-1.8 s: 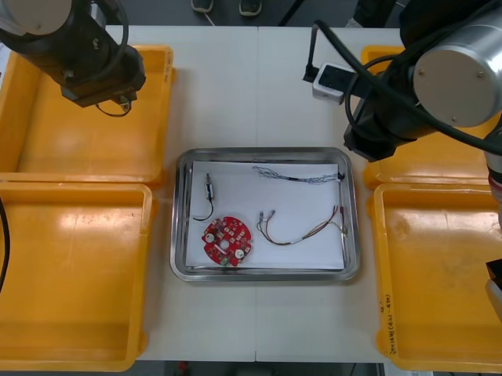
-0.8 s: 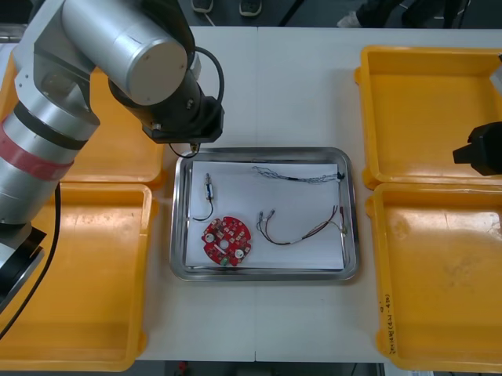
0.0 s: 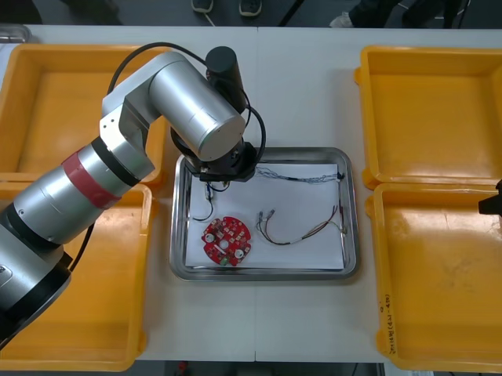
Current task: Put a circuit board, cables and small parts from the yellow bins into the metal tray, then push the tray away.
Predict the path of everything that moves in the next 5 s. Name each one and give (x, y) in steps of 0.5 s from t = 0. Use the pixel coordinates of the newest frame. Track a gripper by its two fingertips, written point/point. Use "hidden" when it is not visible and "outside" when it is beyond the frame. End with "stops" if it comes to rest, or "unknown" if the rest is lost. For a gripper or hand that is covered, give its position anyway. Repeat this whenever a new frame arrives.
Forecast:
small brass part with black wire: (224, 177) (226, 186) (227, 193) stops
robot's left gripper: (235, 176)/(228, 175) (236, 188)/(230, 188) (247, 188)/(224, 185) (248, 185)/(224, 183) (224, 160)/(198, 160) (158, 156)/(131, 159) (92, 161)/(64, 163) (48, 174)/(19, 178) (44, 180)/(15, 182) (40, 191)/(11, 193) (40, 191)/(11, 193)
robot's right gripper: (480, 210)/outside (486, 220)/outside (488, 220)/outside (489, 220)/outside (484, 215)/outside (438, 215)/(464, 211) (369, 226)/(390, 209) (338, 245)/(348, 216) (294, 264)/(300, 235) (272, 285)/(273, 255) (274, 293)/(273, 265)

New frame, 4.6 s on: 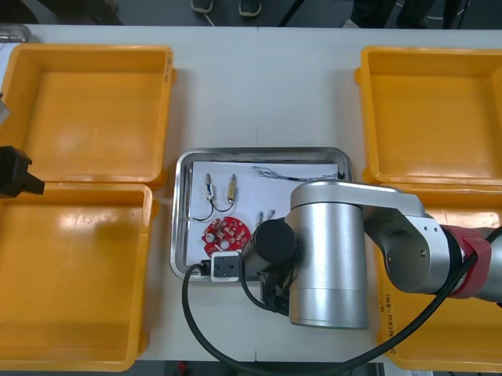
small brass part with black wire: (228, 193) (228, 193) (228, 193) (228, 191) (226, 184) (226, 174) (228, 160) (228, 145) (227, 126) (230, 107) (233, 91)
metal tray: (265, 214) (265, 214) (265, 214) (265, 211) (264, 203) (264, 192) (264, 176) (264, 160) (262, 139) (264, 120) (266, 104)
robot's right gripper: (272, 286)/(271, 257) (270, 293)/(269, 265) (267, 294)/(265, 266) (267, 285)/(266, 265) (266, 269)/(266, 261) (266, 260)/(266, 252) (267, 238)/(267, 232) (267, 220)/(267, 213) (263, 195)/(263, 189) (267, 169)/(267, 163) (265, 149)/(266, 144)

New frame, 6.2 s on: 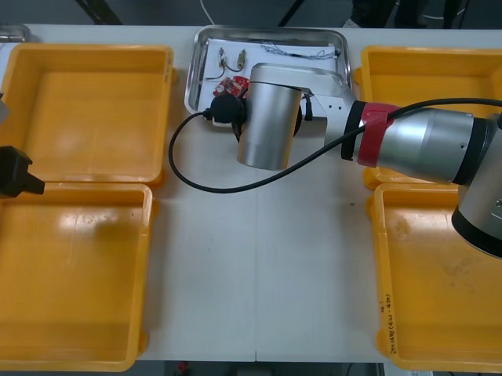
robot's right gripper: (268, 119)/(269, 114) (266, 119)/(266, 108) (270, 133)/(272, 109) (278, 135)/(289, 110) (304, 133)/(321, 109) (367, 157)/(393, 145) (431, 182)/(460, 182) (483, 203)/outside (496, 220)/outside (493, 223)/outside (493, 225)/outside

